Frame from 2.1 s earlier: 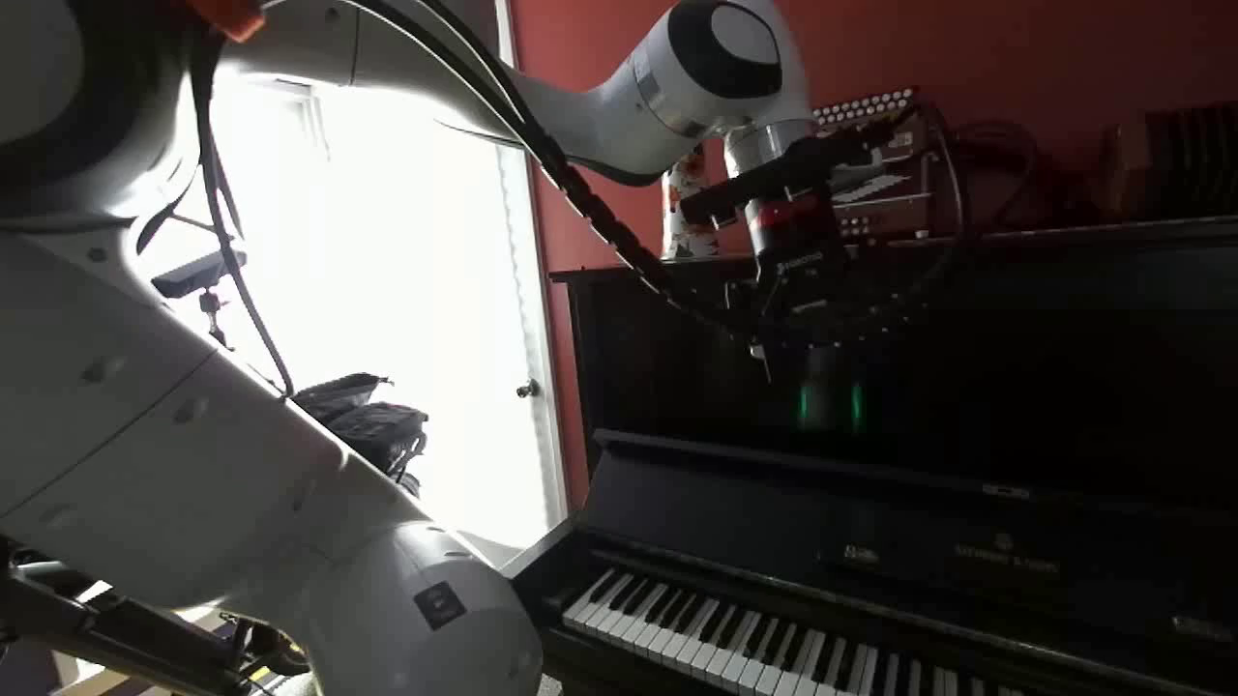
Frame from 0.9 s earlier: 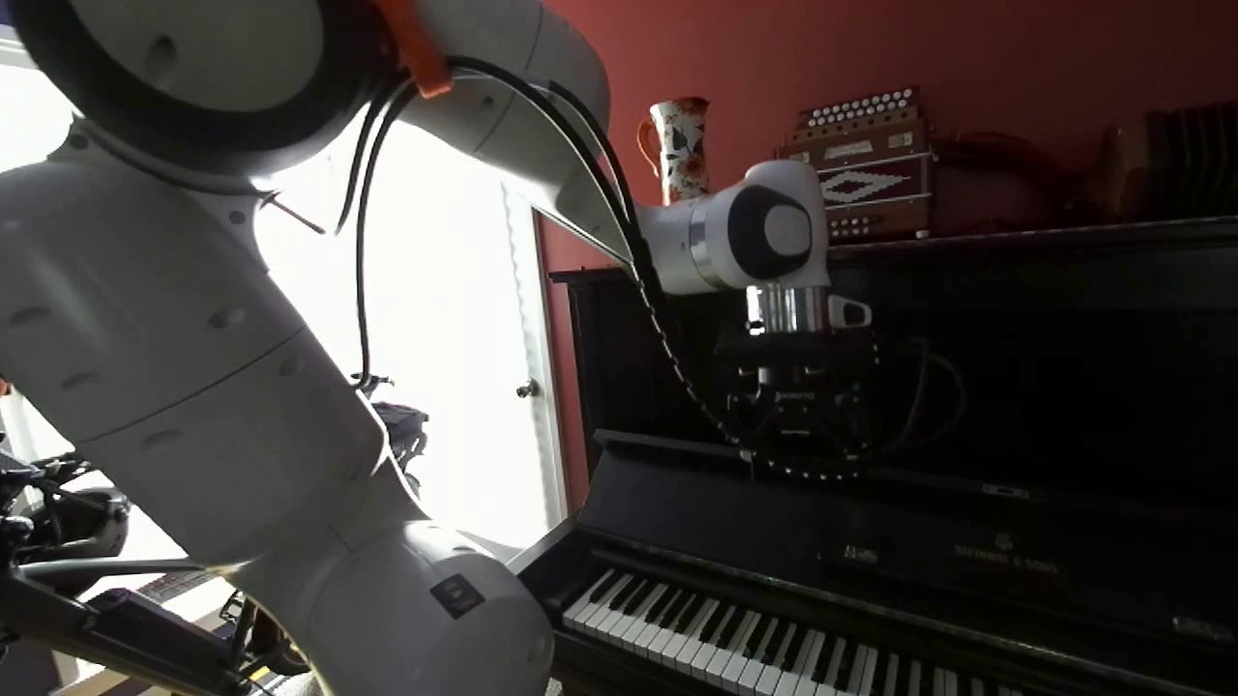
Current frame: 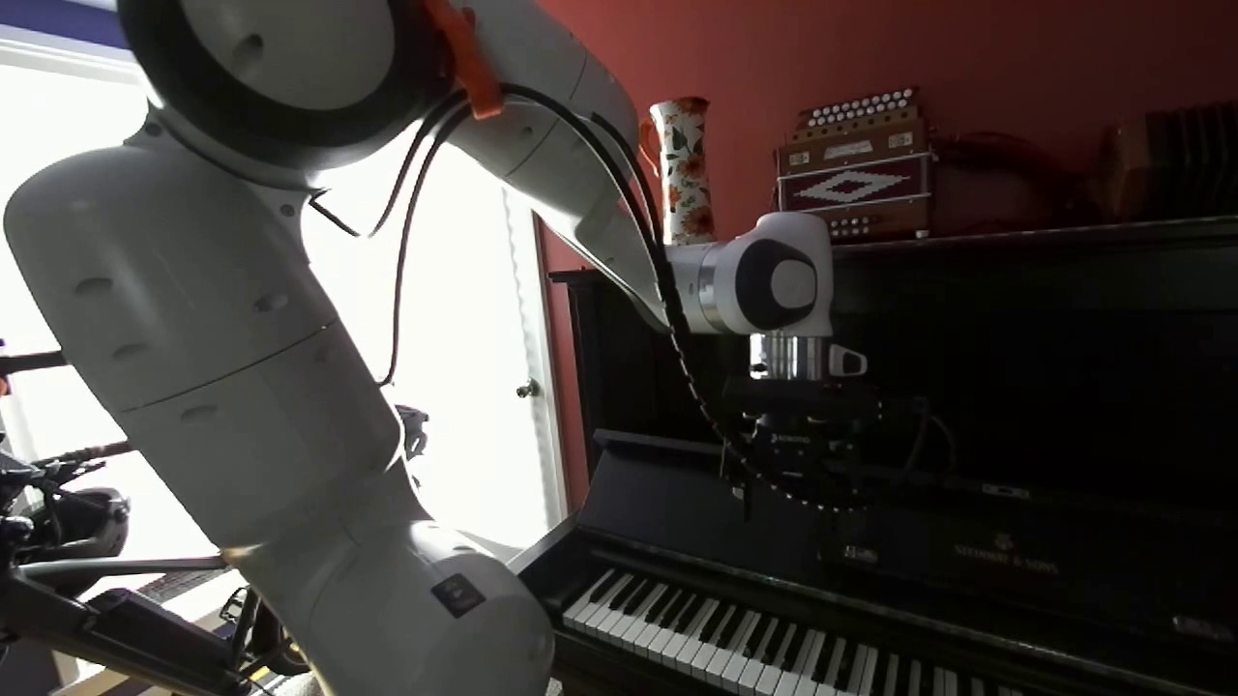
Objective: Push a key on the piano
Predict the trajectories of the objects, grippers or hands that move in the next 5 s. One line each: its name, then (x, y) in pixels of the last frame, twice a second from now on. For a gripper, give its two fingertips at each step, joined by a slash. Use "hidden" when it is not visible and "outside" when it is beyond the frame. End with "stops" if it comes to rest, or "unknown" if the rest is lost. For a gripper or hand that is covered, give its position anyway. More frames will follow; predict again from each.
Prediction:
gripper: (834, 530)/(755, 521) (823, 608)/(749, 596) (838, 658)/(765, 645) (852, 660)/(780, 649) (858, 686)/(826, 681) (846, 694)/(845, 693) outside/(847, 694) outside stops

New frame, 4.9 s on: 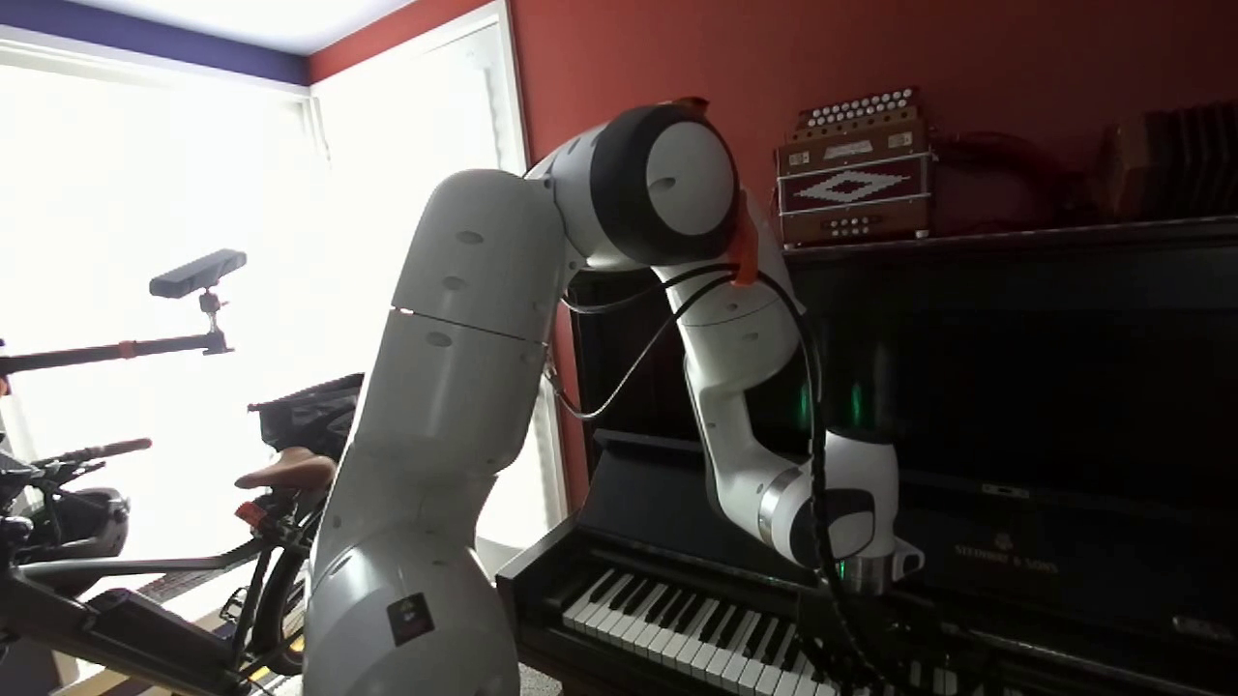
gripper: outside outside outside outside outside outside (871, 685)/(860, 682) (900, 674)/(845, 661) (924, 646)/(845, 632) (930, 618)/(849, 604) (932, 591)/(849, 580)

